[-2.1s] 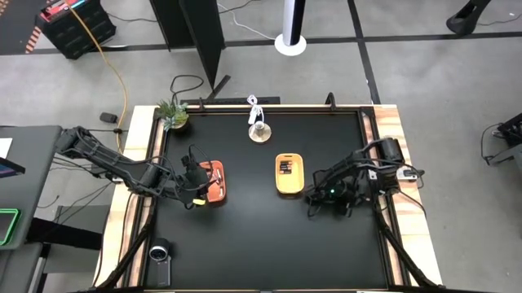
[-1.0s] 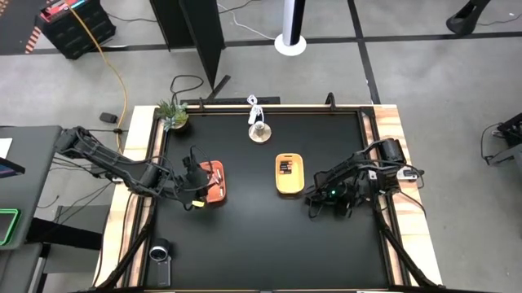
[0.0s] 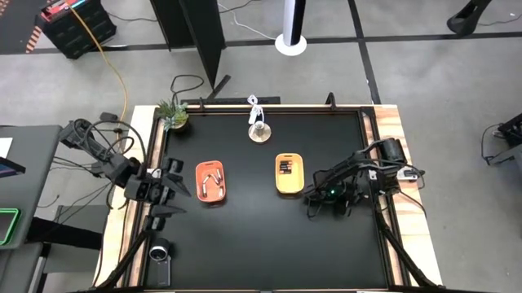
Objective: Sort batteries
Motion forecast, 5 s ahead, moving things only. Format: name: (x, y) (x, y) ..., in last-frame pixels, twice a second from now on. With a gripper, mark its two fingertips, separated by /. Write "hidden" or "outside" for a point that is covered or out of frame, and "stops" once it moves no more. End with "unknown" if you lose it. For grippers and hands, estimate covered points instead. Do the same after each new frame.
yellow tray: (290, 173) (290, 173) (290, 173) (290, 173) (290, 173) (290, 173) (290, 173) (290, 173) (286, 173) (283, 172) (279, 172)
left gripper: (187, 212)/(192, 196) (180, 215)/(184, 199) (173, 210)/(177, 195) (179, 212)/(183, 195) (180, 213)/(185, 197) (182, 213)/(187, 197) (184, 213)/(188, 197) (191, 209)/(195, 194) (194, 206)/(198, 191) stops
right gripper: (346, 204)/(343, 188) (334, 204)/(329, 189) (348, 203)/(341, 189) (355, 199)/(347, 188) (353, 197)/(349, 192) (351, 196)/(347, 193) (343, 196)/(340, 193) (320, 179)/(318, 175) (305, 175)/(304, 171) (292, 172)/(291, 168) (288, 170)/(287, 166)

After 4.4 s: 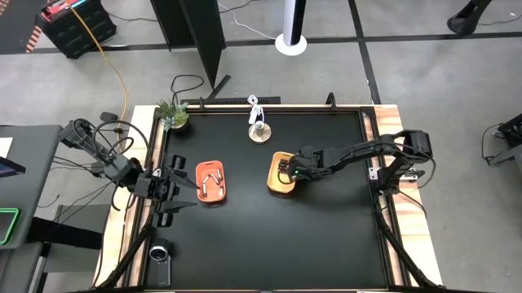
yellow tray: (284, 173) (280, 172) (276, 171) stops
left gripper: (197, 204)/(201, 188) (198, 205)/(201, 189) (198, 205)/(201, 190) (199, 206)/(202, 190) (199, 206)/(202, 190) (199, 206)/(202, 190) (199, 205)/(202, 190) (206, 199)/(207, 183) (211, 193)/(211, 178) (208, 187)/(208, 178) (203, 179)/(203, 177)
right gripper: (293, 173)/(292, 168) (289, 171)/(288, 166) (285, 168)/(284, 164) (283, 170)/(282, 166) (282, 171)/(281, 167) (282, 171)/(281, 167) (286, 173)/(285, 169) (275, 177)/(274, 173) (267, 181)/(265, 174) (282, 179)/(280, 173) (301, 175)/(301, 173)

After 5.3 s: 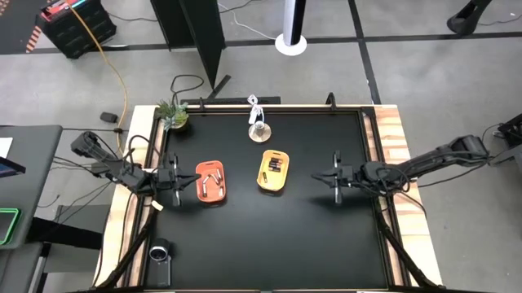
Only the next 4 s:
right gripper: (311, 177)/(311, 175) (316, 177)/(316, 176) (323, 176)/(323, 174) stops

